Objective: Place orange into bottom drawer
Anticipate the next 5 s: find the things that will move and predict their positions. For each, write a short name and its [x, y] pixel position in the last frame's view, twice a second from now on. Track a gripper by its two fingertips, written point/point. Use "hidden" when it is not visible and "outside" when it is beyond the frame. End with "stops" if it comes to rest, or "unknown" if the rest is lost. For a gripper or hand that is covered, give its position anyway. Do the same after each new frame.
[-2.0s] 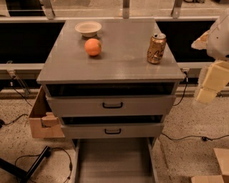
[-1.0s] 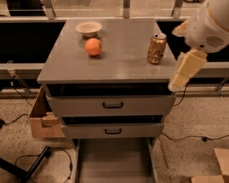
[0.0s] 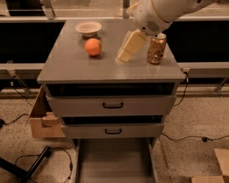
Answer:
robot gripper: [120, 64]/[118, 56] [106, 61]/[105, 53] [102, 60]/[102, 53] [95, 53]/[95, 46] [90, 53]/[91, 46] [86, 56]/[87, 48] [82, 58]/[84, 50] stops

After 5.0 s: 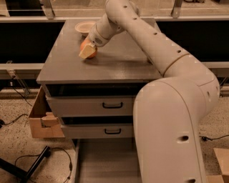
orange: [89, 49] [95, 38] [110, 31] [127, 37] [145, 64] [138, 105] [130, 125] [129, 135] [132, 140] [139, 148] [143, 150]
robot gripper: [82, 57]/[84, 49] [87, 48]/[89, 39] [99, 43]/[102, 32] [114, 51]/[116, 37] [129, 76]/[133, 60] [124, 112]/[131, 98] [117, 130]/[126, 117] [118, 138]/[125, 127] [121, 142]/[128, 132] [129, 148]/[136, 141] [134, 148]/[140, 144]

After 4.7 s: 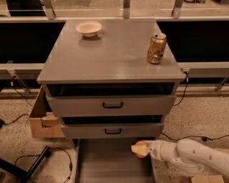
orange: [142, 149] [144, 150] [144, 154] [142, 160] [139, 163] [136, 167] [134, 168] [130, 171] [120, 178] stops
robot gripper: [132, 149]/[138, 143] [135, 148]/[141, 144] [136, 152]/[141, 150] [134, 157]/[139, 155] [131, 160]/[136, 159] [128, 163]/[133, 162] [126, 164]/[131, 163] [125, 165]/[130, 163] [122, 164]/[126, 163] stops

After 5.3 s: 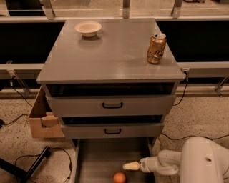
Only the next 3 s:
robot gripper: [123, 167]/[127, 165] [129, 168]/[132, 165] [137, 170]/[138, 167] [144, 169]/[145, 164] [148, 170]/[148, 165] [150, 171]/[150, 167] [152, 173]/[152, 169]

